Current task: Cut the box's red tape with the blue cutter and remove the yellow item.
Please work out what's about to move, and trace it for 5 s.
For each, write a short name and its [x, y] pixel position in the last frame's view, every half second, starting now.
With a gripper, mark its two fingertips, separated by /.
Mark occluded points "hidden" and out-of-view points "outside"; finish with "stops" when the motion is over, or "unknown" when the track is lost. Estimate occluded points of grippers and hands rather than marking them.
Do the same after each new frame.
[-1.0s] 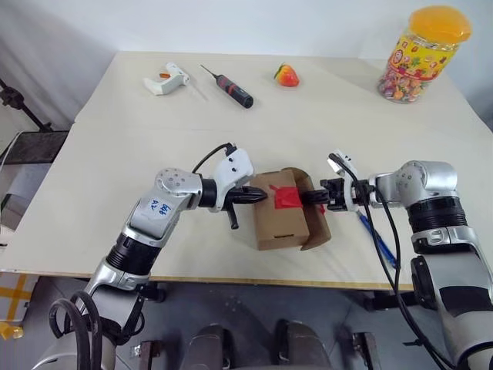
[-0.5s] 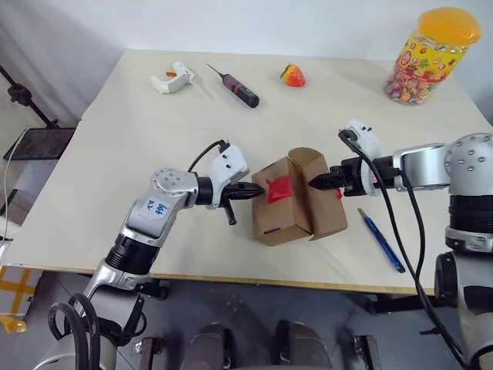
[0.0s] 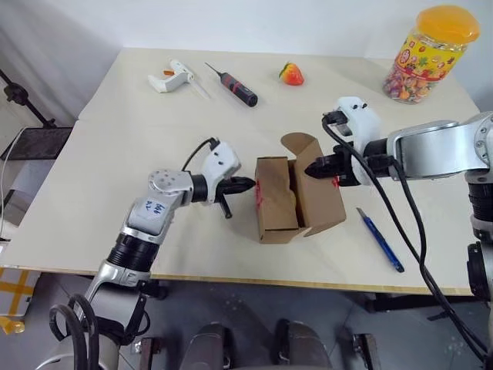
brown cardboard box: [300, 193] [297, 198] [294, 203] [292, 208] [290, 209] [296, 207] [302, 205] [302, 210] [302, 215] [304, 216] [307, 215]
yellow and white oval item: hidden [280, 210] [272, 206] [265, 203] [258, 201] [258, 203] [259, 205] [265, 196] [274, 185] [241, 174] [195, 174]
left gripper: [256, 183]/[253, 181] [277, 178]/[273, 174] [263, 191]/[260, 187] [249, 204]/[246, 200] [240, 206]/[238, 199] [246, 190]/[244, 168] [253, 175]/[250, 136] [272, 189]/[274, 163] [280, 183]/[280, 170] [245, 168]/[237, 152] [198, 165]/[181, 145]
right gripper: [304, 172]/[307, 168] [307, 172]/[308, 165] [310, 183]/[311, 174] [312, 193]/[315, 183] [315, 197]/[320, 187] [335, 198]/[347, 178] [355, 199]/[374, 168] [355, 198]/[378, 166] [359, 202]/[387, 170] [363, 201]/[386, 168] [373, 201]/[393, 167]

